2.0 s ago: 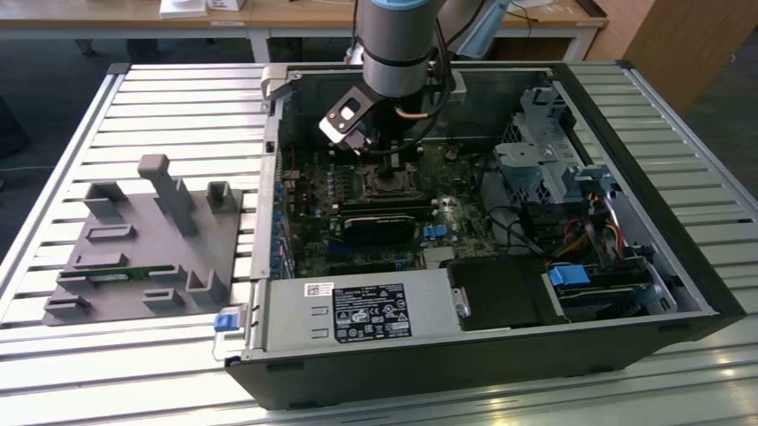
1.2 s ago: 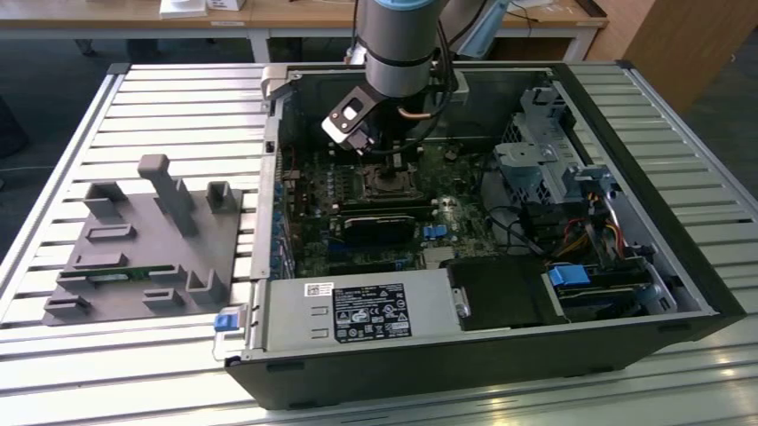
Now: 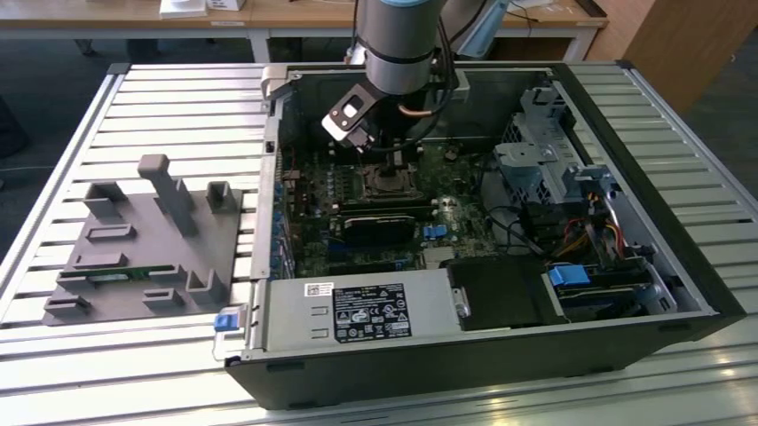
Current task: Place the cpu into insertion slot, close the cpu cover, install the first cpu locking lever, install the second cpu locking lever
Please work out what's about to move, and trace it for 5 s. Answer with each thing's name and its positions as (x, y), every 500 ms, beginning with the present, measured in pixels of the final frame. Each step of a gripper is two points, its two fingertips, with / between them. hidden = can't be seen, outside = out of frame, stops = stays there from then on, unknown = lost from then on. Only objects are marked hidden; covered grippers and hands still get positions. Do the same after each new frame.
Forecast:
gripper: (388, 182)/(388, 182) (388, 179)/(388, 179) (388, 172)/(388, 172) (389, 166)/(389, 166) stops

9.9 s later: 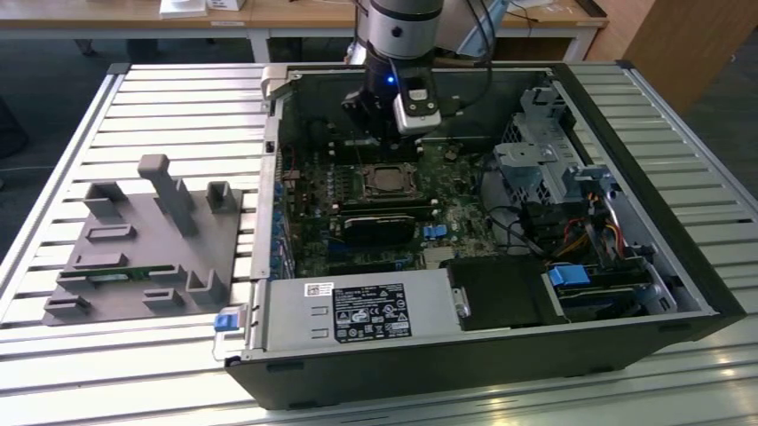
gripper: (384, 165)/(384, 165) (384, 165)/(384, 165) (384, 165)/(384, 165) (384, 165)/(384, 165) (382, 166)/(382, 166) (374, 166)/(374, 166) (362, 167)/(361, 167) (359, 166)/(358, 166) (356, 166)/(356, 166) stops

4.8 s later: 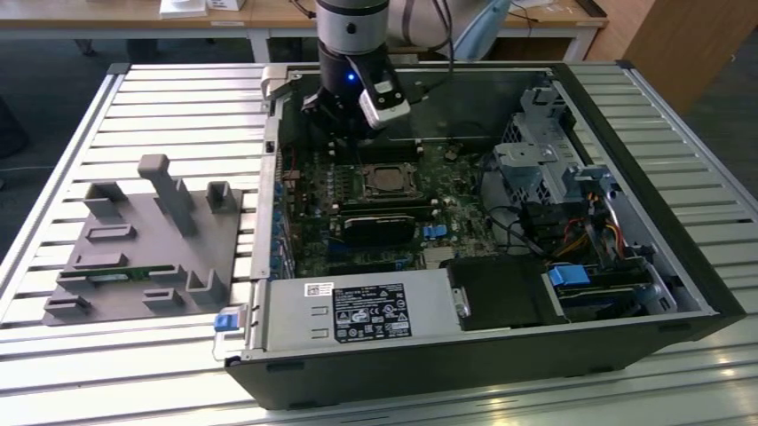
gripper: (353, 164)/(352, 164) (352, 161)/(351, 161) (351, 158)/(350, 158) (349, 157)/(349, 157) (348, 155)/(348, 155) (348, 153)/(347, 153) (347, 151)/(347, 151) (347, 149)/(347, 149) (348, 149)/(347, 149) (353, 149)/(353, 149) (354, 149)/(354, 149)

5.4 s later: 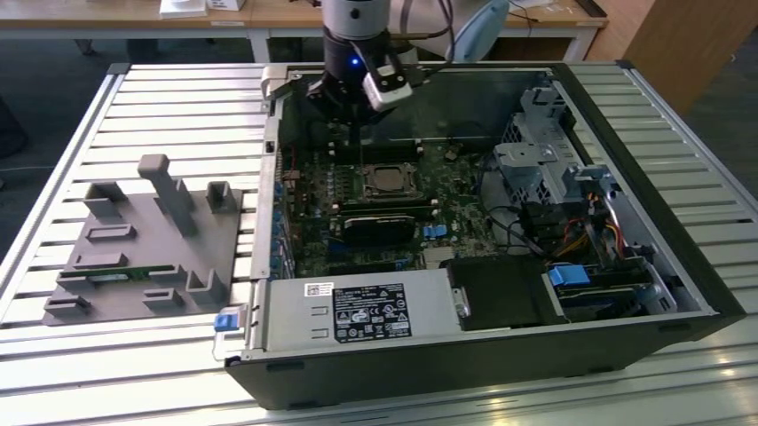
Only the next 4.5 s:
metal CPU locking lever: (361, 150) (366, 150) (371, 150) (377, 154) stops
gripper: (355, 149)/(355, 149) (358, 149)/(358, 149) (369, 148)/(369, 148) (379, 149)/(378, 149) stops

